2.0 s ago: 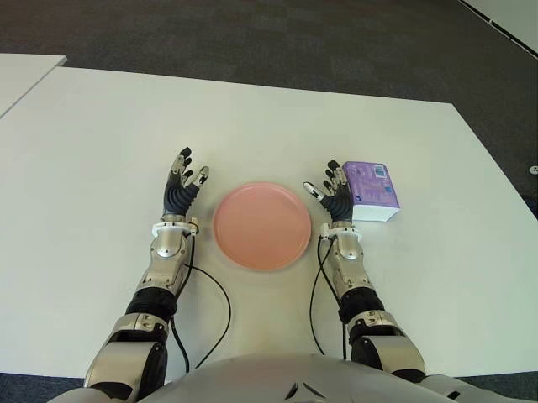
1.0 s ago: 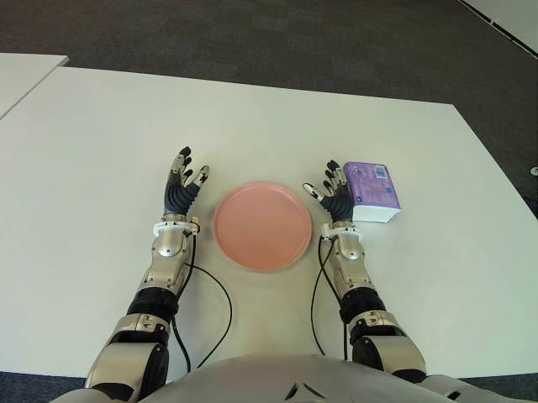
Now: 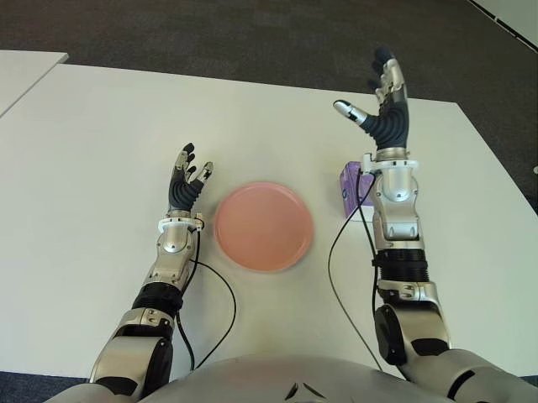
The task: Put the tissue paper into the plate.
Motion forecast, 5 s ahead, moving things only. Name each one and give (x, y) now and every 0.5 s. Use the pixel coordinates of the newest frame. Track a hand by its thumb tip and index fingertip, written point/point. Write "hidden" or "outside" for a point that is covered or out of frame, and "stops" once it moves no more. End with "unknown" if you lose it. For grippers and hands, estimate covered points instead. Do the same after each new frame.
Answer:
right robot hand: (335, 103)/(380, 49) (364, 74)/(416, 0) (373, 124)/(401, 65) (382, 174)/(387, 130) (392, 202)/(386, 167) (391, 210)/(384, 177) (384, 210)/(377, 175) (378, 206)/(371, 170) (375, 196)/(367, 153) (364, 201)/(357, 158) (355, 209)/(346, 166)

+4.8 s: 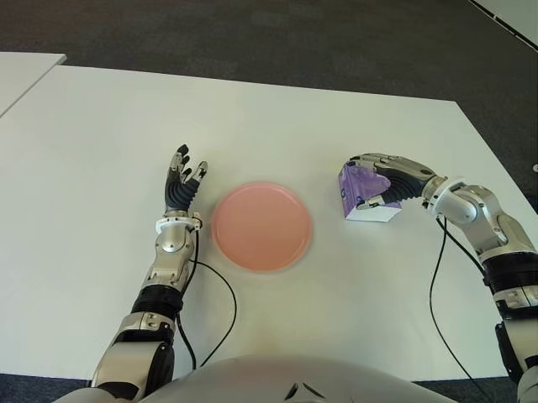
purple tissue pack: (369, 191) (369, 191) (370, 189) (372, 189) (379, 194) (386, 200) (391, 204) stops
right robot hand: (357, 207)/(348, 164) (352, 212)/(343, 170) (352, 211)/(343, 170) (353, 211)/(345, 171) (359, 216)/(351, 176) (365, 222)/(357, 180) (370, 226)/(362, 184) (369, 226)/(362, 184) (369, 226)/(361, 184) (377, 224)/(374, 177) (395, 221)/(399, 174)

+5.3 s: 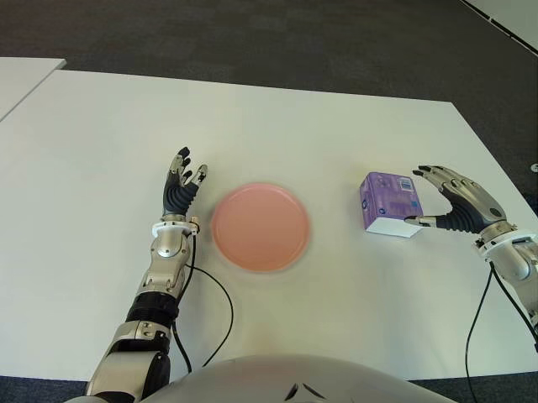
purple tissue pack: (391, 204) (391, 204) (391, 204) (389, 205) (388, 205) (386, 206) (382, 205) (380, 204) (379, 201) (376, 198) (374, 197)
right robot hand: (405, 219)/(414, 172) (405, 220)/(414, 174) (406, 222)/(414, 176) (398, 226)/(404, 181) (390, 231)/(393, 185) (383, 234)/(383, 188) (379, 234)/(377, 187) (377, 234)/(374, 188) (377, 231)/(373, 186) (376, 228)/(370, 183) (374, 228)/(368, 183)

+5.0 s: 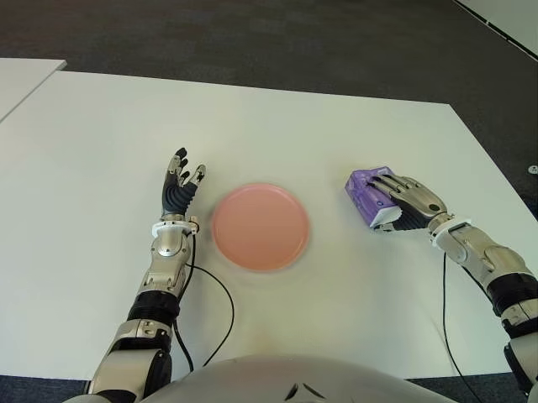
purple tissue pack: (374, 197) (372, 195) (371, 193) (369, 192) (367, 193) (366, 193) (361, 168) (336, 136) (285, 140) (257, 171) (259, 194)
right robot hand: (374, 228)/(368, 183) (365, 223)/(369, 182) (357, 218)/(370, 180) (349, 214)/(370, 180) (346, 213)/(369, 181) (345, 212)/(368, 181) (338, 188)/(366, 154) (311, 163)/(341, 121) (265, 176)/(287, 125) (245, 206)/(255, 153) (250, 222)/(251, 175)

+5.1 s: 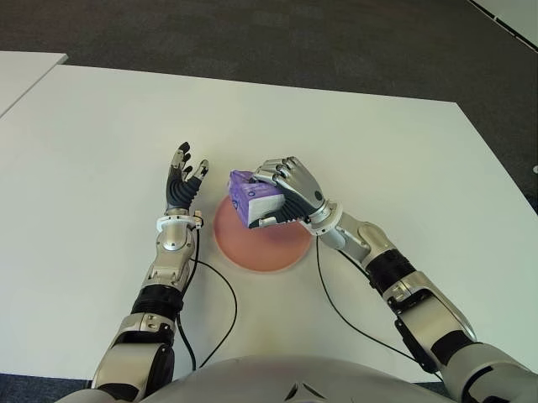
purple tissue pack: (259, 199) (269, 197) (274, 201) (278, 207) (282, 212) stops
right robot hand: (250, 225)/(250, 179) (256, 221)/(258, 178) (263, 225)/(257, 179) (268, 230)/(254, 180) (270, 234)/(252, 181) (272, 236)/(252, 183) (275, 215)/(259, 160) (294, 168)/(301, 113) (325, 125)/(361, 80) (338, 140)/(377, 108) (344, 156)/(382, 135)

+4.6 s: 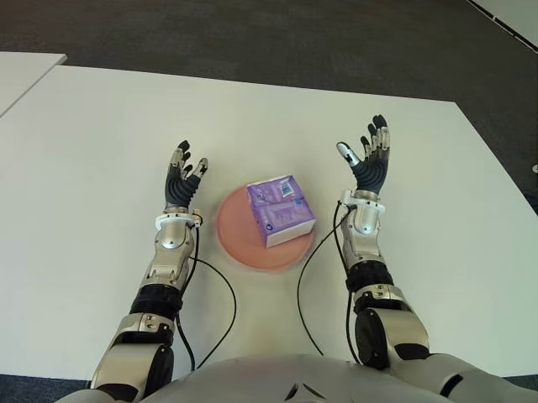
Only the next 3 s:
right robot hand: (339, 145)/(378, 116) (346, 159)/(383, 139) (338, 180)/(367, 167) (330, 179)/(356, 164) (326, 177)/(351, 161) (323, 175)/(347, 159) (319, 172)/(343, 156)

